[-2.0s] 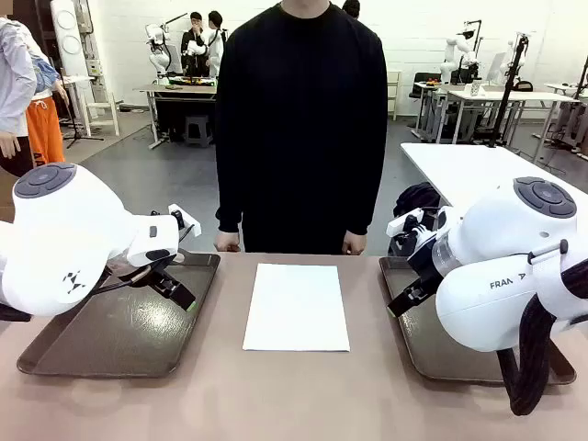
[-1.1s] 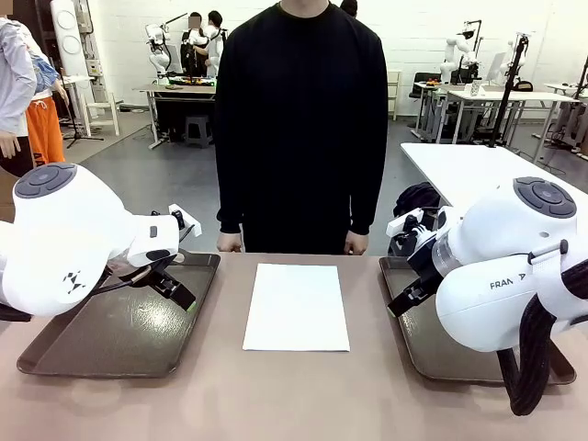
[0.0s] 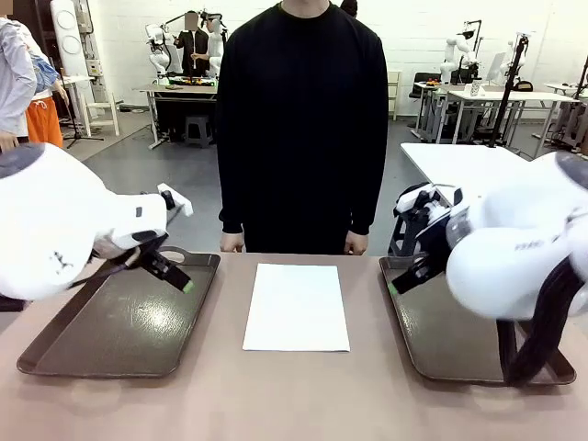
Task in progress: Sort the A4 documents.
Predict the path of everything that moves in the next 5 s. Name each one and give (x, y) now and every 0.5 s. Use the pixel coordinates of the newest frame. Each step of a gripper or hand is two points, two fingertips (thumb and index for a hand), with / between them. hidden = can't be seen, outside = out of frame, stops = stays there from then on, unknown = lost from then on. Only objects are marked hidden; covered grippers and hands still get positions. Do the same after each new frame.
white A4 sheet: (297, 306) (297, 306) (297, 306) (297, 306) (297, 306) (297, 306) (297, 306) (297, 306) (296, 306) (283, 298) (280, 269)
hand on the left: (240, 250)/(232, 255) (240, 250)/(232, 255) (240, 250)/(232, 255) (240, 250)/(232, 255) (240, 250)/(232, 255) (239, 250)/(231, 255) (258, 243)/(246, 251) (279, 264)/(253, 269) (274, 271)/(255, 272) (254, 262)/(245, 264) (251, 242)/(244, 246)
hand on the right: (346, 252)/(354, 255) (346, 252)/(353, 255) (345, 252)/(353, 255) (345, 252)/(353, 255) (345, 252)/(353, 255) (345, 252)/(353, 255) (340, 248)/(343, 254) (332, 243)/(334, 248) (341, 241)/(341, 245) (333, 238)/(333, 243) (327, 227)/(330, 232)
robot's left gripper: (188, 287)/(160, 267) (149, 242)/(123, 226) (118, 227)/(97, 215) (116, 230)/(95, 218) stops
robot's right gripper: (424, 271)/(393, 290) (479, 233)/(454, 243) (503, 222)/(486, 227) (497, 226)/(482, 232) (492, 233)/(476, 240) stops

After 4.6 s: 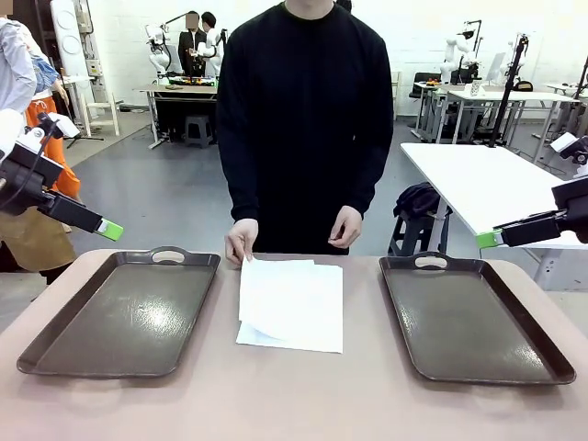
white A4 sheet: (280, 296) (279, 262) (279, 228) (279, 215) (279, 215) (280, 216) (280, 218) (278, 221) (278, 222) (280, 223) (283, 221)
hand on the left: (250, 260)/(243, 263) (251, 237)/(244, 241) (251, 215)/(245, 220) (251, 207)/(244, 212) (249, 208)/(243, 213) (247, 210)/(241, 214) (247, 211)/(242, 214) (249, 211)/(243, 215) (253, 208)/(248, 213) (256, 207)/(250, 212) (258, 204)/(251, 210)
hand on the right: (332, 238)/(332, 243) (326, 225)/(329, 229) (320, 211)/(327, 215) (337, 213)/(350, 218) (369, 224)/(389, 232) (401, 236)/(429, 247) (428, 244)/(459, 256) (450, 251)/(484, 262) (451, 253)/(485, 266) (447, 253)/(480, 265) (445, 253)/(478, 264)
robot's right gripper: (495, 234)/(478, 241) (495, 235)/(478, 241) (495, 235)/(478, 241) (495, 235)/(478, 242) (495, 235)/(478, 241) (495, 234)/(479, 240) (495, 233)/(479, 240) (496, 234)/(479, 240) (496, 234)/(479, 241) (463, 247)/(449, 242) (391, 249)/(384, 227)

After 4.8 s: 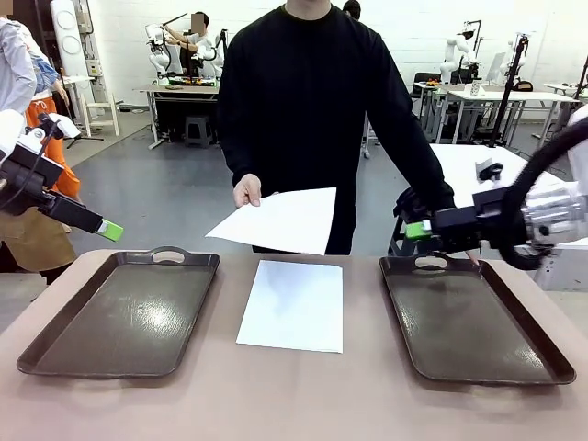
white A4 sheet: (282, 221) (285, 219) (289, 217) (291, 215) (287, 217) (284, 218) (285, 219) (295, 225) (311, 235) stops
hand on the left: (257, 205)/(251, 210) (259, 203)/(252, 209) (261, 202)/(253, 207) (263, 200)/(254, 206) (261, 200)/(252, 206) (259, 201)/(251, 207) (259, 201)/(251, 207) (256, 211)/(250, 219) (254, 239)/(250, 246) (245, 246)/(241, 250) (252, 249)/(244, 253)
robot's right gripper: (413, 248)/(404, 232) (367, 249)/(363, 220) (341, 238)/(341, 204) (326, 235)/(327, 199) (315, 225)/(316, 204) (311, 216)/(312, 208) (311, 216)/(311, 216) stops

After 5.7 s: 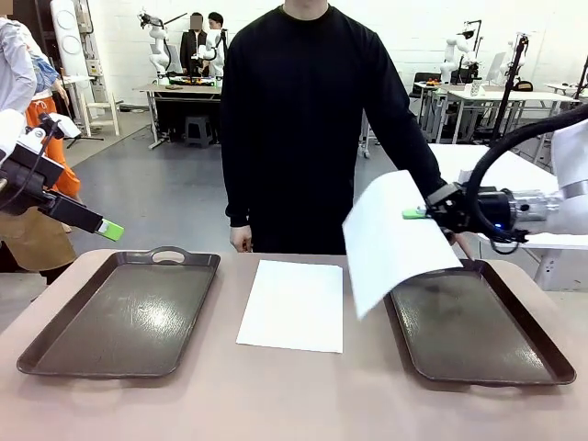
white A4 sheet: (393, 236) (416, 261) (423, 286) (439, 298) (456, 306) (462, 309) (458, 305) (456, 305) (453, 312) stops
hand on the right: (441, 247)/(473, 260) (443, 246)/(476, 259) (444, 245)/(477, 258) (443, 245)/(476, 258) (443, 246)/(475, 258) (444, 247)/(477, 256) (444, 246)/(478, 256) (444, 246)/(478, 256) (432, 231)/(450, 234) (370, 238)/(379, 241) (354, 242)/(358, 247)
robot's right gripper: (399, 215)/(399, 214) (425, 238)/(425, 238) (430, 262)/(430, 261) (449, 283)/(449, 282) (468, 293)/(468, 292) (477, 297)/(476, 297) (475, 297)/(472, 294) (478, 296)/(467, 284) (509, 299)/(486, 287) (526, 293)/(495, 281) (526, 292)/(496, 280)

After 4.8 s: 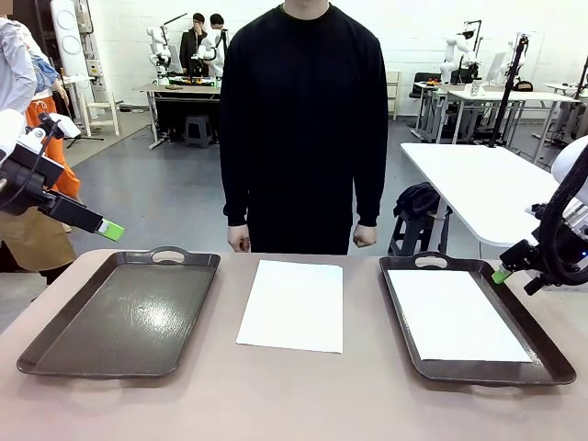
hand on the left: (247, 248)/(241, 252) (247, 247)/(242, 252) (249, 247)/(243, 252) (250, 247)/(243, 252) (251, 248)/(244, 252) (252, 248)/(244, 253) (252, 248)/(244, 253) (252, 248)/(244, 253) (253, 247)/(245, 252) (266, 232)/(261, 240) (279, 270)/(254, 274)
hand on the right: (355, 243)/(359, 246) (353, 242)/(357, 248) (357, 243)/(363, 248) (358, 245)/(364, 250) (359, 246)/(364, 251) (359, 247)/(365, 253) (359, 247)/(365, 253) (358, 247)/(365, 253) (357, 246)/(363, 253) (345, 235)/(351, 241) (334, 233)/(336, 240)
robot's right gripper: (526, 293)/(496, 281) (526, 292)/(496, 280) (526, 292)/(496, 280) (559, 248)/(532, 236) (519, 204)/(516, 191) (523, 193)/(530, 197) (512, 220)/(522, 228) stops

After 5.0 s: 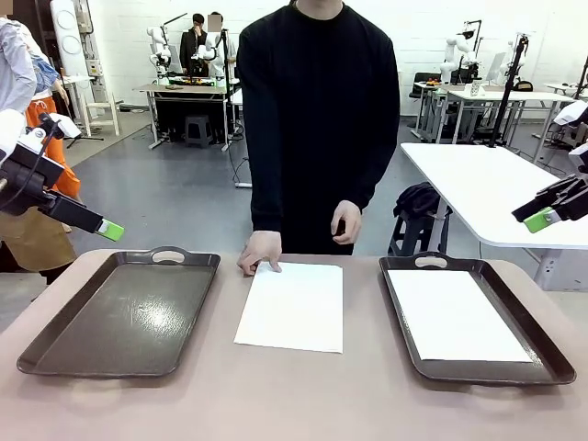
white A4 sheet: (294, 305) (293, 279) (293, 252) (292, 226) (301, 218) (298, 216) (284, 218) (285, 216) (286, 213) stops
hand on the left: (279, 270)/(254, 274) (272, 251)/(252, 255) (265, 232)/(251, 236) (258, 212)/(250, 217) (267, 207)/(258, 212) (264, 206)/(256, 210) (250, 204)/(243, 210) (253, 201)/(246, 207) stops
hand on the right: (334, 233)/(336, 240) (330, 225)/(336, 231) (327, 217)/(336, 221) (324, 209)/(335, 212) (331, 205)/(343, 209) (358, 213)/(373, 218) (444, 247)/(476, 257) (451, 246)/(483, 257) stops
robot's right gripper: (516, 218)/(526, 226) (516, 218)/(526, 226) (516, 218)/(526, 226) (516, 218)/(526, 226) (516, 218)/(526, 226) (516, 218)/(526, 226) (516, 218)/(526, 226) (516, 218)/(526, 226) (515, 218)/(525, 225) (471, 228)/(483, 217) (420, 237)/(420, 207)

